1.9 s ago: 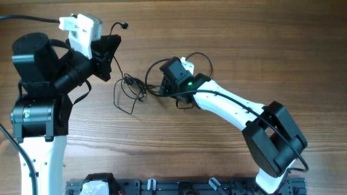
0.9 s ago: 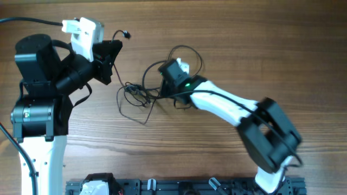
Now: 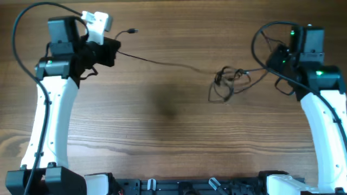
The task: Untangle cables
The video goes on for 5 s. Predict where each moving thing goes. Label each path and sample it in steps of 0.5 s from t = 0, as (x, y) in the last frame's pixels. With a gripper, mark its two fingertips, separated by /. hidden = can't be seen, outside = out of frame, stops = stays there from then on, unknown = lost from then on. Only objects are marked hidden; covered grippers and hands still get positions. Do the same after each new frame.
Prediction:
thick black cable: (258, 65) (277, 77) (271, 76) (245, 67) (214, 57) (209, 63) (210, 63) (210, 63) (210, 63) (210, 63) (210, 60)
black USB cable with silver plug: (182, 66) (171, 64) (175, 80) (188, 98) (179, 99) (184, 103) (184, 104) (184, 104) (184, 103) (184, 103) (183, 99)
thin black cable: (225, 82) (247, 75) (250, 87) (234, 95) (205, 91) (211, 98) (211, 97) (211, 97) (210, 95) (210, 93) (208, 86)
robot's left gripper: (119, 44)/(120, 44) (65, 45)/(65, 45) (54, 48)/(58, 47) (115, 43)/(119, 43) (136, 47)/(140, 48) (159, 55)/(163, 57) (160, 55)/(164, 57) (160, 57)/(164, 59) (160, 61)/(163, 64) stops
robot's right gripper: (281, 57)/(282, 57) (321, 67)/(321, 67) (317, 65)/(318, 66) (250, 47)/(250, 47) (213, 51)/(213, 51) (210, 63)/(222, 64) (216, 79)/(230, 81) (209, 98)/(222, 91) (210, 92)/(221, 83) (215, 89)/(216, 88) (214, 84)/(214, 84)

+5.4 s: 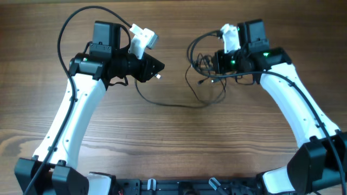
thick black cable: (210, 56) (214, 56) (214, 56) (214, 55) (213, 56) (211, 56) (210, 57) (208, 61) (205, 72) stops
black USB cable with silver plug: (182, 92) (180, 85) (179, 85) (178, 84) (178, 85) (177, 85) (174, 81) (162, 76) (146, 75) stops
thin black cable: (206, 75) (205, 63) (202, 62) (202, 62) (201, 63) (199, 65) (195, 61) (181, 61) (154, 67) (161, 73) (157, 82)
robot's left gripper: (159, 63)/(164, 66) (173, 61)/(177, 67) (190, 55)/(192, 63) (192, 54)/(193, 57) (189, 48)/(193, 59) (185, 47)/(188, 52) (169, 48)/(169, 48) (137, 28)/(137, 28) (109, 31)/(109, 31) (140, 36)/(140, 36) (140, 35)/(142, 37)
robot's right gripper: (213, 59)/(213, 59) (212, 44)/(212, 44) (204, 47)/(205, 47) (205, 48)/(205, 48) (205, 49)/(205, 49) (204, 49)/(204, 49) (218, 54)/(219, 54) (257, 54)/(257, 54) (265, 57)/(267, 58) (206, 73)/(219, 69) (177, 78)/(189, 74)

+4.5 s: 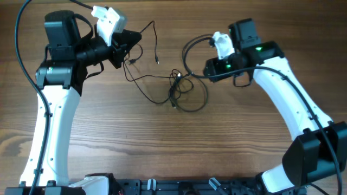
thick black cable: (205, 73) (205, 73) (205, 73) (205, 73) (205, 73) (204, 73) (204, 72) (205, 71) (203, 67) (198, 58) (193, 61)
black USB cable with silver plug: (145, 75) (145, 76) (145, 76) (145, 76) (145, 76) (153, 74) (155, 73) (156, 72) (154, 70) (149, 65) (133, 67)
thin black cable: (162, 73) (156, 83) (156, 83) (156, 83) (157, 83) (171, 80) (175, 78) (175, 78) (170, 75) (160, 69) (146, 69)
robot's left gripper: (140, 36)/(141, 36) (140, 35)/(142, 37) (139, 35)/(143, 39) (139, 37)/(143, 42) (140, 44)/(144, 48) (146, 51)/(151, 55) (178, 57)/(183, 64) (181, 55)/(183, 59) (183, 58)/(183, 58) (145, 49)/(145, 49) (115, 47)/(115, 47)
robot's right gripper: (203, 72)/(216, 68) (176, 78)/(189, 74) (170, 86)/(181, 81) (172, 86)/(181, 82) (177, 85)/(177, 85) (190, 65)/(190, 65) (191, 69)/(191, 69) (193, 68)/(193, 68) (193, 68)/(193, 68) (205, 63)/(205, 63) (245, 53)/(246, 53)

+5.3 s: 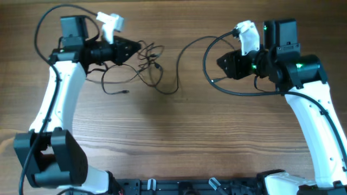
thick black cable: (190, 62) (200, 57) (200, 57) (198, 58) (196, 58) (199, 59) (212, 59) (233, 71) (243, 84) (241, 86) (240, 85)
black USB cable with silver plug: (124, 68) (130, 67) (133, 68) (132, 69) (132, 70) (135, 70) (151, 76) (167, 91) (173, 101) stops
thin black cable: (138, 69) (145, 69) (145, 72) (144, 74) (143, 75) (146, 73) (160, 76) (172, 88) (178, 97) stops
robot's left gripper: (142, 45)/(142, 46) (148, 33)/(148, 33) (147, 33)/(147, 33) (140, 31)/(140, 31) (140, 32)/(140, 32) (140, 33)/(141, 34) (138, 35)/(141, 37) (139, 47)/(142, 48) (158, 58)/(161, 60) (165, 69)/(169, 71) (190, 86)/(194, 90)
robot's right gripper: (217, 62)/(229, 58) (184, 87)/(192, 77) (193, 71)/(193, 71) (210, 65)/(217, 64) (185, 80)/(199, 65) (191, 62)/(191, 62) (219, 71)/(219, 71) (263, 58)/(263, 58) (280, 63)/(280, 63) (267, 63)/(268, 63) (260, 59)/(261, 59)

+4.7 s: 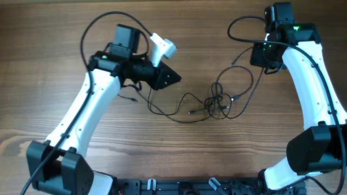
thick black cable: (240, 86) (240, 84) (239, 84) (239, 84) (237, 84) (235, 82) (234, 83) (228, 92) (225, 95) stops
black USB cable with silver plug: (173, 102) (173, 102) (173, 102) (173, 102) (172, 101) (147, 89) (141, 87) stops
thin black cable: (179, 99) (179, 99) (179, 99) (179, 99) (178, 97) (146, 87) (143, 84) (146, 85) stops
robot's left gripper: (178, 76)/(181, 79) (197, 90)/(203, 97) (201, 93)/(207, 101) (209, 102)/(215, 112) (205, 102)/(205, 102) (150, 79)/(150, 79) (152, 77)/(152, 77) (160, 64)/(163, 66) (158, 58)/(162, 60) (159, 59)/(162, 61) (157, 56)/(161, 58)
robot's right gripper: (262, 62)/(262, 62) (260, 58)/(260, 58) (257, 55)/(258, 55) (256, 55)/(256, 55) (255, 55)/(256, 55) (256, 55)/(256, 55) (250, 61)/(250, 61) (219, 86)/(222, 86) (213, 100)/(221, 100) (207, 101)/(219, 100) (205, 106)/(217, 104)

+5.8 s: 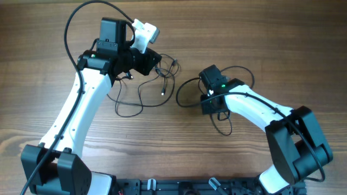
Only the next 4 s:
thick black cable: (226, 94) (225, 95) (225, 95) (229, 93) (250, 76) (297, 40) hidden (343, 31) (342, 34)
robot's left gripper: (157, 55)/(161, 58) (158, 56)/(162, 58) (158, 55)/(163, 58) (158, 55)/(163, 58) (158, 58)/(163, 61) (158, 57)/(163, 60) (161, 58)/(166, 62) (178, 65)/(183, 69) (179, 65)/(184, 69)
robot's right gripper: (205, 107)/(217, 106) (209, 109)/(215, 108) (212, 110)/(212, 110) (215, 96)/(215, 96) (247, 61)/(248, 61) (328, 5)/(328, 5) outside outside outside

